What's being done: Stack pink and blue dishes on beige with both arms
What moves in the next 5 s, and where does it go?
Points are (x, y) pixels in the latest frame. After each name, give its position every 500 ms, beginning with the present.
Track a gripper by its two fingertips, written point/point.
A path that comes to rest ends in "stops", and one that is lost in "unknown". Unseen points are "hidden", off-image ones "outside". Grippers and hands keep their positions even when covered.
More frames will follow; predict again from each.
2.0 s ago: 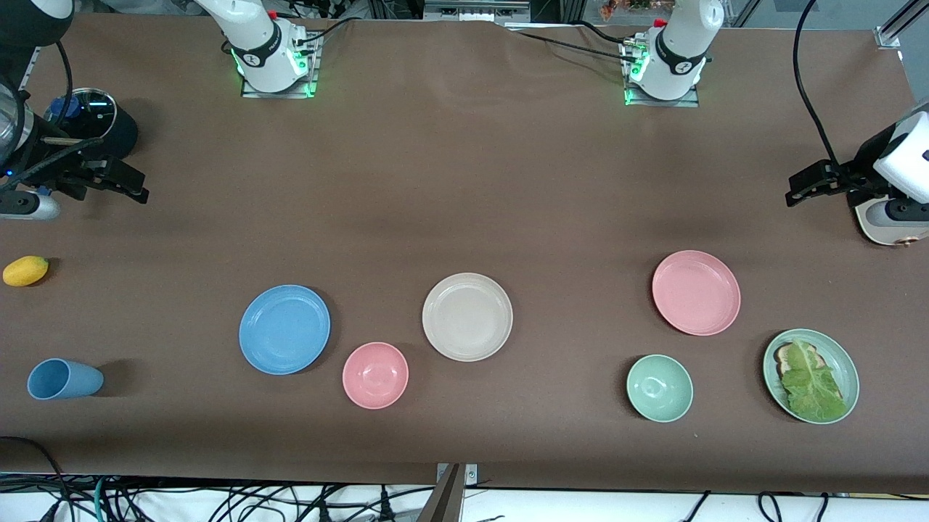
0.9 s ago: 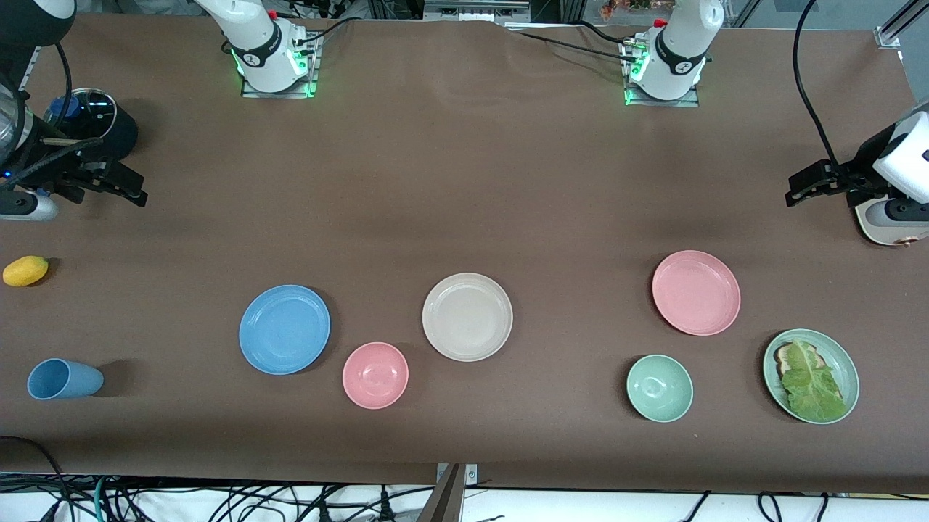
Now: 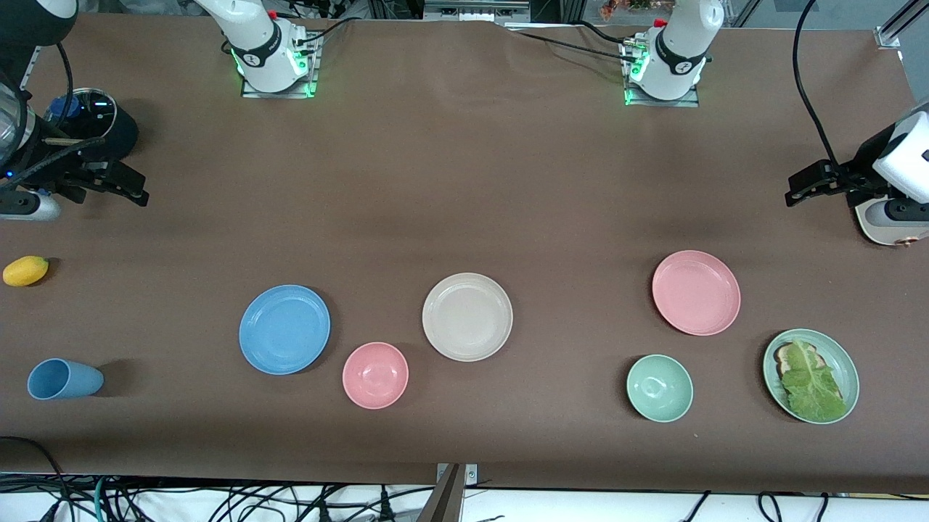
robot's left gripper: (789, 200)/(845, 201) (789, 200)/(845, 201) (789, 200)/(845, 201) (788, 200)/(845, 201) (788, 200)/(845, 201) (788, 200)/(845, 201) (787, 202)/(843, 202) (774, 216)/(826, 216) (743, 257)/(787, 255) (728, 285)/(767, 282) (718, 301)/(753, 298)
robot's right gripper: (85, 198)/(143, 201) (83, 199)/(141, 202) (80, 200)/(139, 202) (80, 200)/(139, 202) (80, 200)/(139, 202) (80, 200)/(139, 202) (80, 200)/(139, 202) (80, 200)/(139, 202) (80, 202)/(138, 204) (78, 205)/(136, 208) (78, 215)/(135, 219)

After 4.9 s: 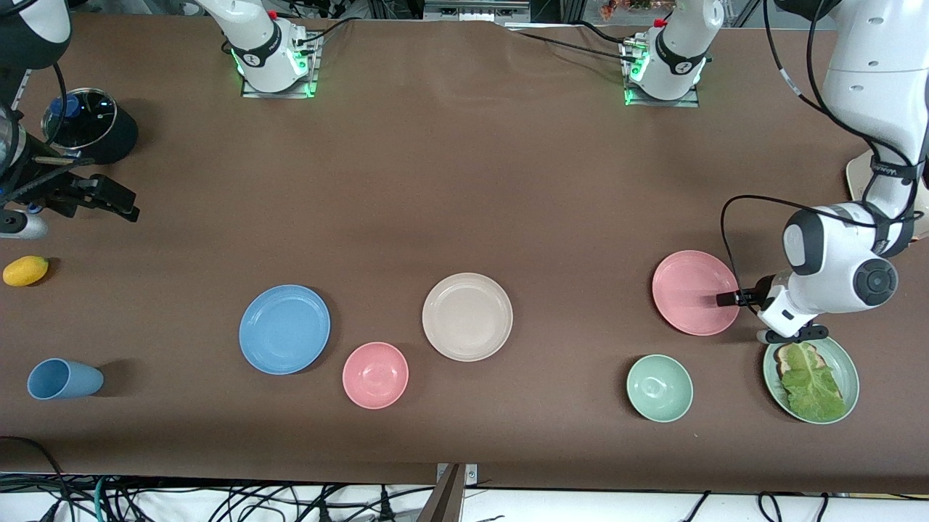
pink plate: (695, 291) (695, 291) (694, 304) (675, 297) (597, 297) (509, 309) (480, 315) (472, 316) stops
blue plate: (285, 329) (285, 329) (285, 329) (285, 329) (285, 329) (285, 329) (284, 329) (280, 330) (297, 325) (367, 314) (446, 314)
robot's left gripper: (719, 301)/(755, 297) (723, 301)/(739, 300) (729, 299)/(733, 299) (718, 287)/(720, 286) (640, 281)/(642, 281) (547, 292)/(549, 292) (517, 298)/(519, 298) (515, 316)/(535, 309) (595, 317)/(633, 306) (679, 305)/(719, 298) (750, 283)/(796, 281)
robot's right gripper: (76, 213)/(134, 217) (91, 225)/(147, 225) (147, 273)/(195, 271) (195, 310)/(236, 307) (220, 326)/(258, 323) (230, 330)/(256, 329) (242, 332)/(245, 332) (238, 333)/(240, 333) (230, 329)/(232, 329) (308, 312)/(310, 312) (414, 307)/(416, 307)

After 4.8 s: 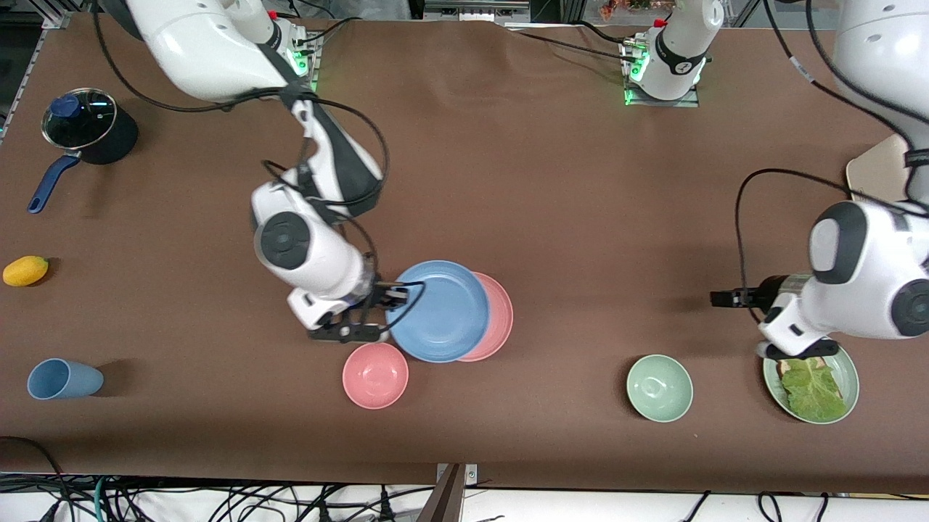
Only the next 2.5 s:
blue plate: (437, 310) (459, 318) (466, 318) stops
robot's left gripper: (714, 295)/(756, 292) (776, 249)/(828, 247) (785, 222)/(842, 221) stops
robot's right gripper: (387, 307)/(390, 307) (419, 314)/(420, 314) (424, 308)/(425, 308) (414, 309)/(433, 312) (309, 327)/(352, 331) (200, 274)/(251, 279)

